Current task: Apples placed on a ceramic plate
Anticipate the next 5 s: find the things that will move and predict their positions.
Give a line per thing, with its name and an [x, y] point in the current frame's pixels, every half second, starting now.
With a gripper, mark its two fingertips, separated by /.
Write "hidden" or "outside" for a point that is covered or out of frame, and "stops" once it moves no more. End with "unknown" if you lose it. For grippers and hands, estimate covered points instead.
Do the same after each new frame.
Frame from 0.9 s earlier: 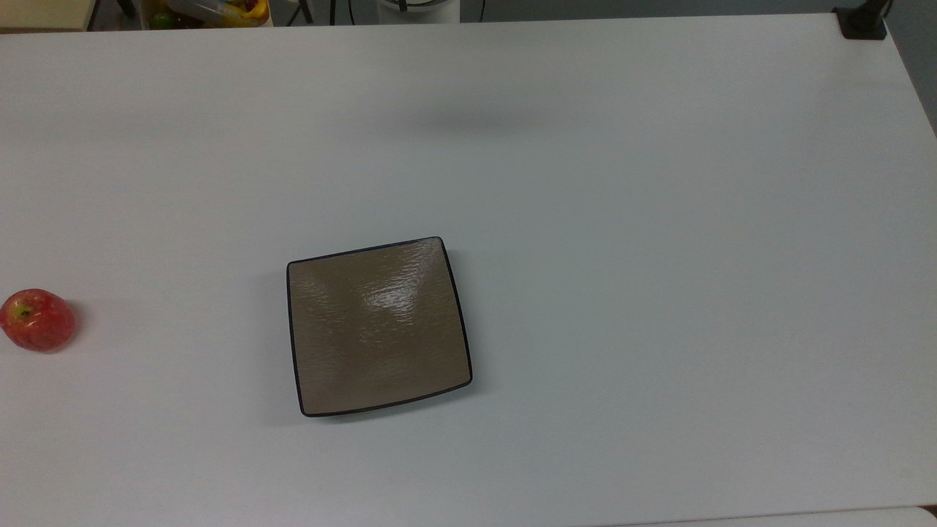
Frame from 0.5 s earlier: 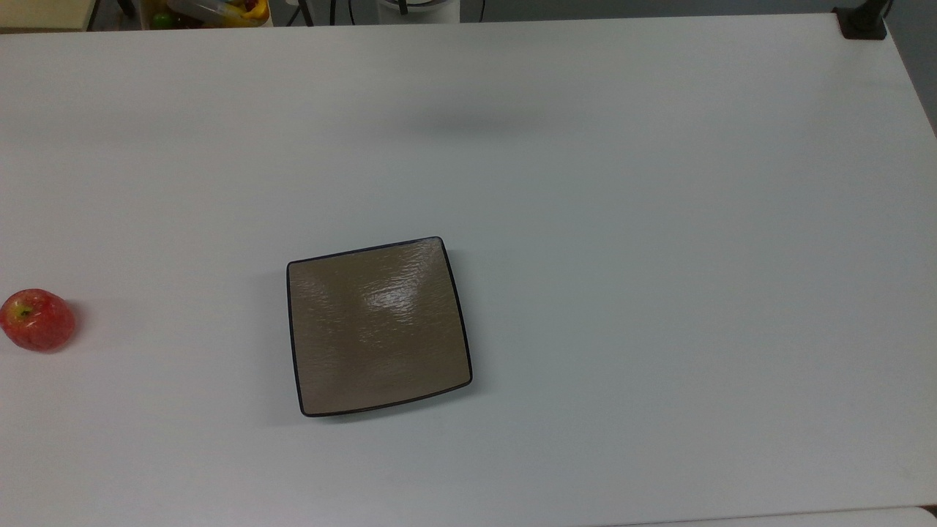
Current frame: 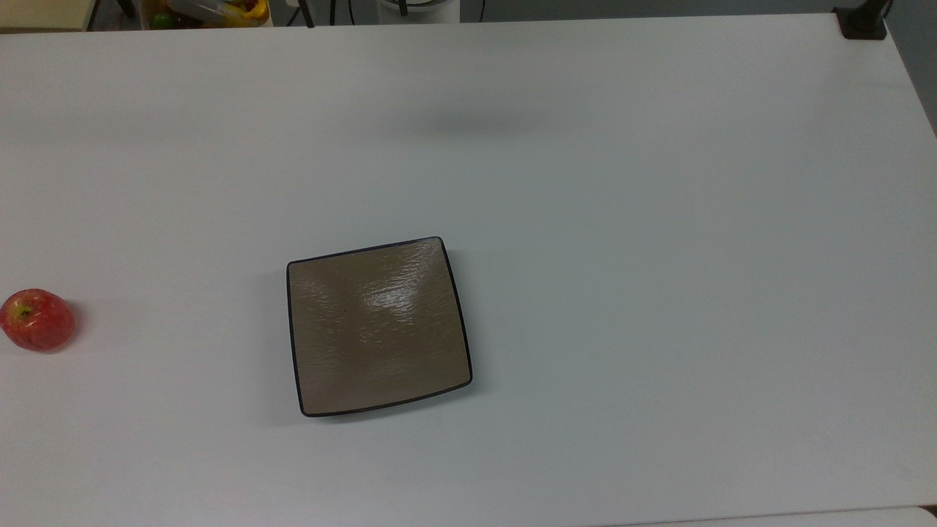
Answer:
red apple: [38, 321] [38, 321] [38, 321] [38, 321] [38, 321] [39, 323] [37, 328] [17, 315] [40, 261] [140, 188] [270, 166]
gripper: [315, 23]/[399, 12] [278, 76]/[361, 72] [116, 141]/[204, 153] [16, 226]/[95, 249] outside/[66, 303] [13, 308]/[80, 332] [16, 318]/[76, 340] outside/[40, 334] [3, 255]/[66, 271] [117, 178]/[183, 185] [247, 155]/[311, 151]

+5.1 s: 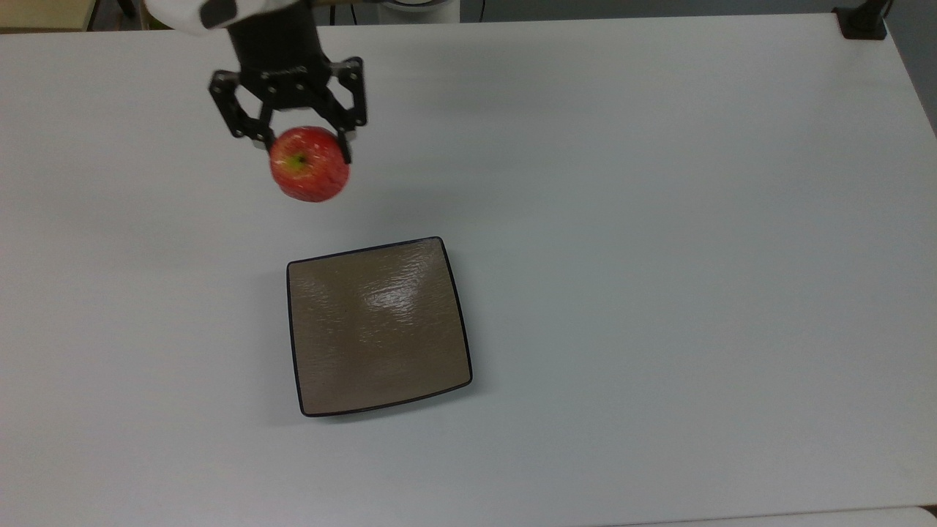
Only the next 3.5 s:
red apple: [309, 164] [350, 258] [363, 315] [377, 330] stops
gripper: [281, 164]/[343, 158] [322, 259]/[379, 253] [337, 321]/[391, 317] [344, 333]/[411, 327] [344, 325]/[417, 317] [309, 186]/[391, 176] [303, 28]/[386, 21] outside

